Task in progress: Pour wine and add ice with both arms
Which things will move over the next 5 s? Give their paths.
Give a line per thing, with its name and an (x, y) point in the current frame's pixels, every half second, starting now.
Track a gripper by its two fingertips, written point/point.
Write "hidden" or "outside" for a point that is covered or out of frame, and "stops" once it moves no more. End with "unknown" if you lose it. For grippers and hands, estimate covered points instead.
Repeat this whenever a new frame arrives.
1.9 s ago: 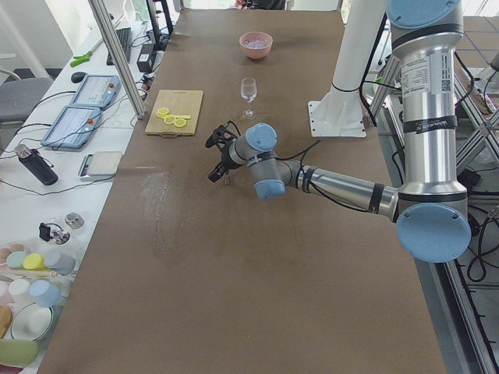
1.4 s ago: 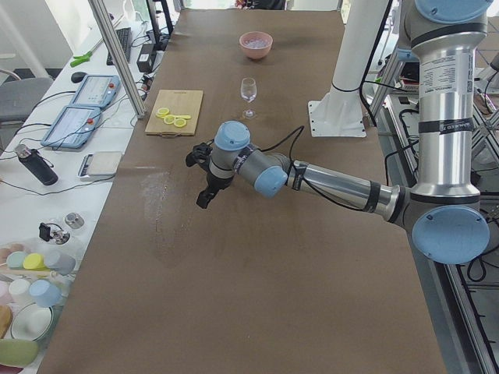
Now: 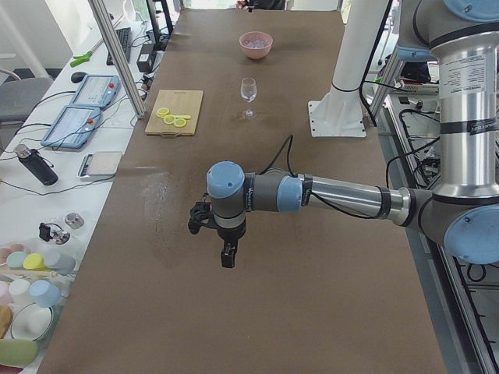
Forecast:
clear ice cube: (257, 44) (257, 44) (257, 44) (257, 44) (257, 44) (256, 43) (254, 41) (251, 40) (246, 40) (235, 49) (235, 57)
robot's right gripper: (250, 14)/(251, 8) (253, 31)/(254, 25) (255, 39)/(255, 33) (255, 43)/(254, 38) (256, 45)/(256, 41) (258, 46)/(257, 42) (258, 46)/(258, 44) (256, 43)/(256, 42) (244, 40)/(244, 39) (233, 47)/(233, 45) (233, 62)/(234, 61)

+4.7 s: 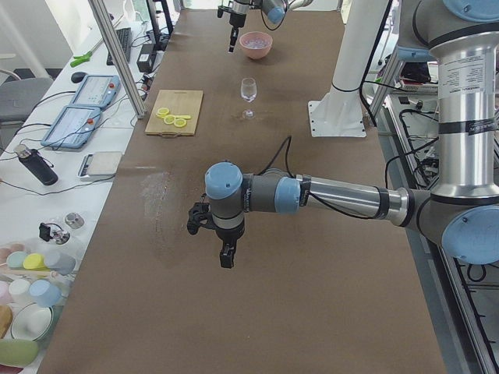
clear ice cube: (231, 52) (238, 60) (245, 68) (252, 75) (251, 77) (249, 78) (248, 79) (248, 85) (248, 90) (249, 96) (249, 97)
robot's right gripper: (231, 53)/(231, 51) (236, 67)/(237, 65) (247, 73)/(248, 71) (253, 76)/(253, 74) (250, 81)/(251, 78) (249, 81)/(250, 79) (248, 81)/(249, 78) (246, 81)/(248, 72) (246, 80)/(249, 69) (239, 70)/(242, 60) (225, 45)/(226, 34)

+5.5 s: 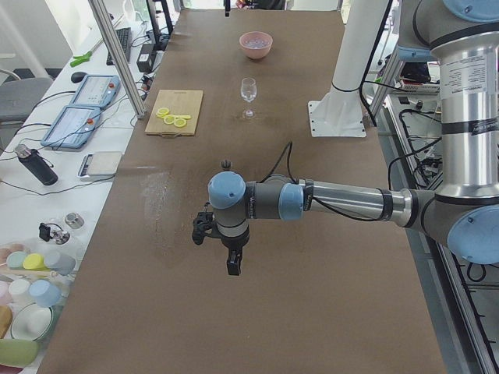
robot's right gripper: (227, 18)/(225, 9) (240, 9)/(237, 1) (255, 14)/(252, 7) (260, 14)/(259, 7) (260, 6)/outside (258, 4)/outside (255, 6)/outside stops

